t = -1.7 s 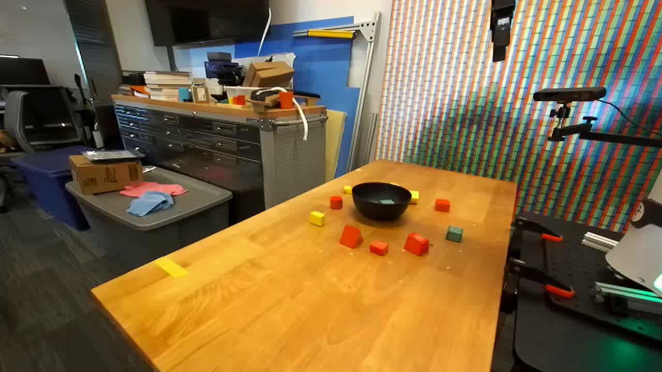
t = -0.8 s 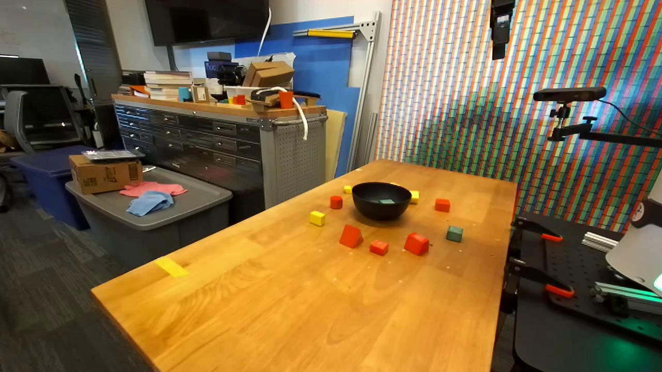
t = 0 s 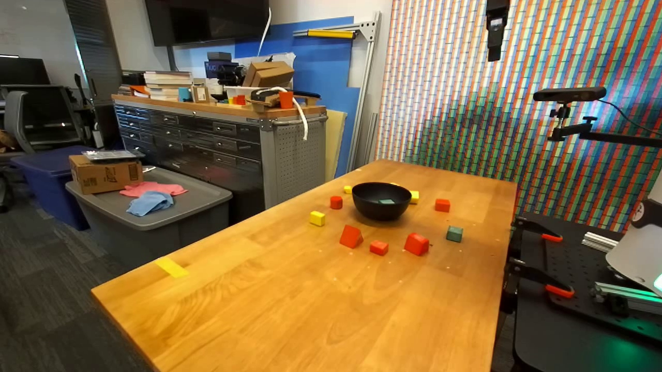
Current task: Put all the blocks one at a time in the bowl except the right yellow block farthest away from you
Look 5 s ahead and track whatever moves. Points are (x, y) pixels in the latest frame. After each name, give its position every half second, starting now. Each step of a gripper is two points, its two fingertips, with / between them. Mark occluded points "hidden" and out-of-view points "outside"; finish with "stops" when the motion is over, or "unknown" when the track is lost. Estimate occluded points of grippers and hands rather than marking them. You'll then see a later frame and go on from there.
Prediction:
chunky red block: (417, 244) (417, 244) (417, 244) (417, 244) (417, 244) (417, 244) (417, 244) (417, 244) (418, 245) (416, 204) (404, 163)
gripper: (493, 61)/(493, 49) (457, 87)/(443, 84) (458, 100)/(445, 101) (444, 143)/(429, 147) (445, 201)/(426, 212) (438, 229)/(419, 241) (437, 229)/(416, 240) (427, 232)/(406, 241) (426, 247)/(415, 253) (422, 212)/(413, 219) (409, 161)/(399, 165)

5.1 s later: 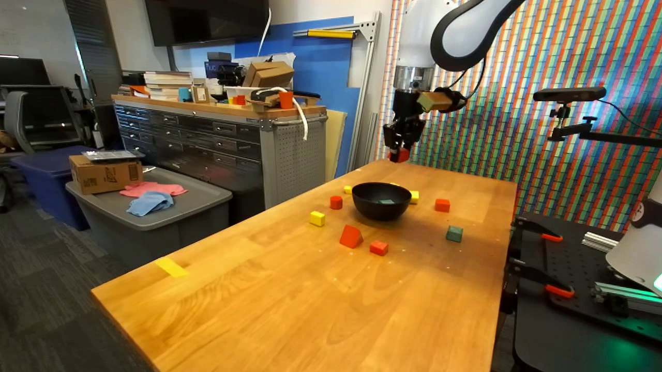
chunky red block: (399, 154) (391, 180) hidden hidden hidden hidden hidden hidden hidden hidden hidden
gripper: (405, 158)/(395, 161) (402, 164)/(390, 168) (413, 154)/(397, 159) (414, 145)/(400, 149) (399, 155)/(383, 163) (371, 182)/(354, 194) (364, 184)/(345, 196) (364, 205)/(343, 217) (363, 223)/(344, 237) (360, 234)/(350, 242) (349, 216)/(347, 217)

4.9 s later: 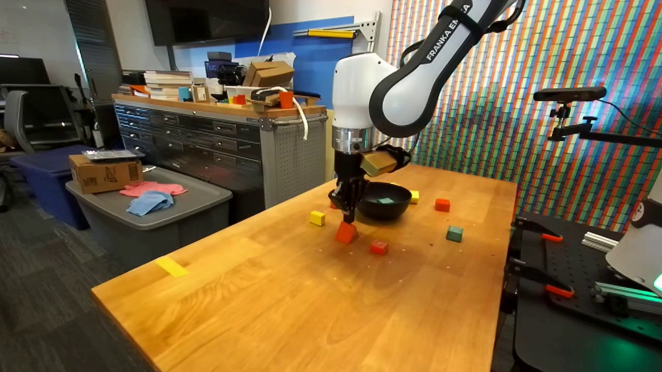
small red rectangular block: (379, 248) (379, 248) (379, 248) (379, 248) (379, 248) (379, 248) (380, 248) (383, 240) (378, 208) (376, 186) hidden
gripper: (350, 221)/(348, 222) (366, 200)/(358, 205) (381, 204)/(363, 213) (370, 226)/(341, 234) (375, 233)/(348, 245) (383, 242)/(357, 254) (380, 243)/(370, 248) (382, 241)/(374, 245) (373, 200)/(364, 202) (378, 184)/(369, 184) (383, 182)/(372, 181)

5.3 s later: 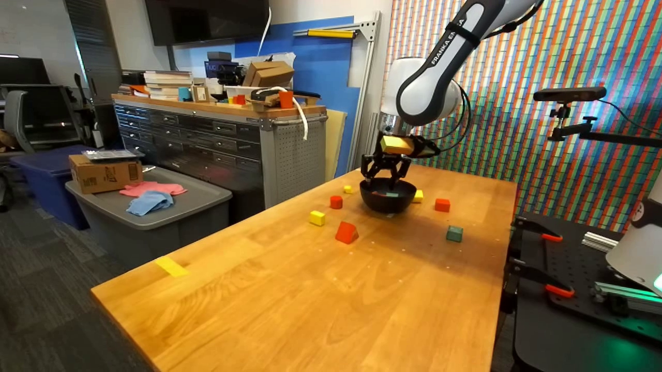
black bowl: (388, 195) (378, 194) (373, 198) stops
green block: (390, 196) (376, 199) (368, 203) stops
gripper: (390, 190)/(370, 190) (386, 213)/(371, 215) (370, 212)/(369, 212) (369, 202)/(359, 201) (357, 170)/(334, 173) (352, 163)/(327, 169) (346, 149)/(326, 162) (319, 152)/(301, 167) (318, 166)/(300, 183) (328, 186)/(314, 202) (333, 196)/(319, 212)

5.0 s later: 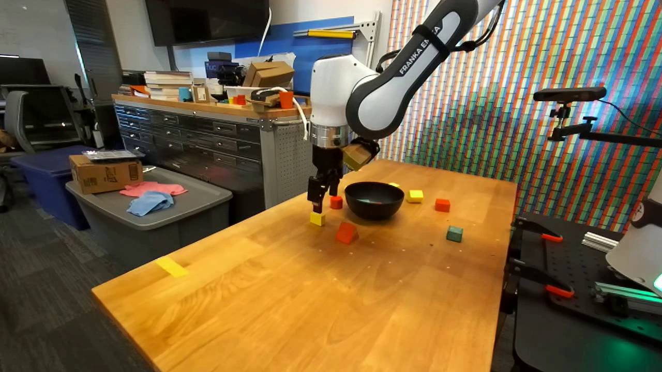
yellow rectangular block: (318, 218) (318, 218) (321, 215) (331, 179) (341, 151) (351, 168) (362, 186) (370, 198) stops
gripper: (333, 196)/(319, 212) (325, 201)/(311, 217) (324, 213)/(318, 219) (315, 188)/(311, 191) (345, 148)/(340, 151) (375, 161)/(371, 164) (385, 180)/(378, 182) (388, 173)/(372, 178) (409, 154)/(389, 162) (411, 158)/(391, 166) (404, 178)/(386, 185)

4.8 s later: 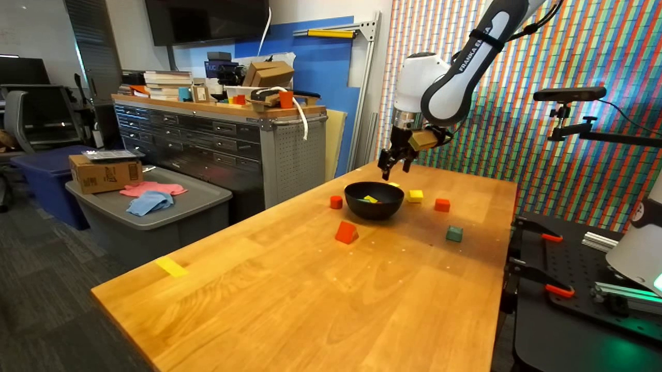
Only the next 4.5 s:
small yellow block: (393, 188) (393, 188) (393, 188) (393, 188) (393, 188) (393, 188) (394, 188) (395, 186) (388, 157) (375, 150)
gripper: (405, 172)/(386, 180) (404, 178)/(386, 186) (403, 174)/(387, 183) (411, 157)/(401, 166) (409, 167)/(399, 173) (402, 177)/(386, 184) (402, 183)/(388, 189) (399, 188)/(393, 191) (389, 157)/(384, 160) (374, 148)/(370, 152)

